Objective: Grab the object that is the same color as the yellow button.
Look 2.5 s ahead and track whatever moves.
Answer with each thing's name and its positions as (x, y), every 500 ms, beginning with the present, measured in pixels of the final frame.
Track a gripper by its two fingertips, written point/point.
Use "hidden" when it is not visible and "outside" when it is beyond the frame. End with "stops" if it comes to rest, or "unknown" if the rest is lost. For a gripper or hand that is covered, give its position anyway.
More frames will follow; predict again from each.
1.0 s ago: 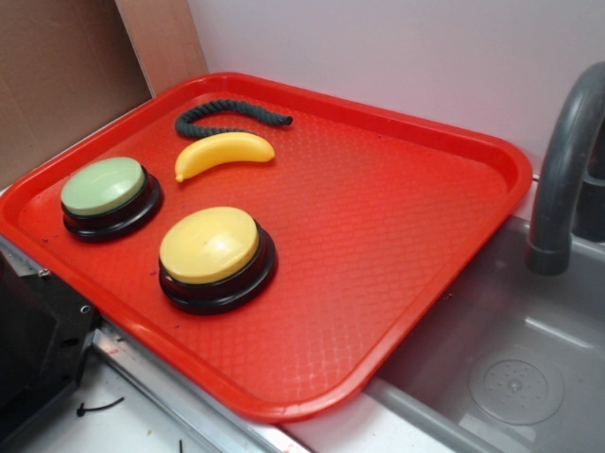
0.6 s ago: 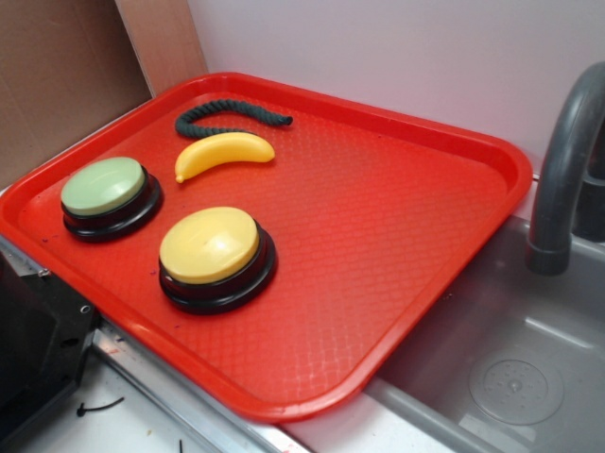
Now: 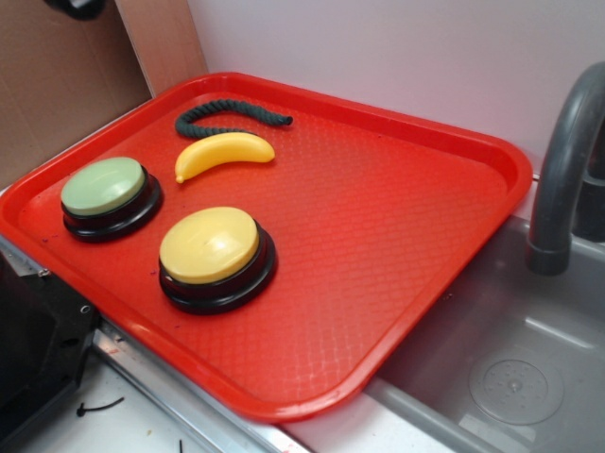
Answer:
yellow toy banana: (223, 152) (223, 152) (223, 152) (222, 150) (214, 117) (203, 40)
robot's right gripper: outside/(96, 11) (115, 45)/(149, 68) (168, 113)/(202, 135) (204, 149)/(237, 173) (196, 141)/(219, 157) (180, 63)/(210, 72)

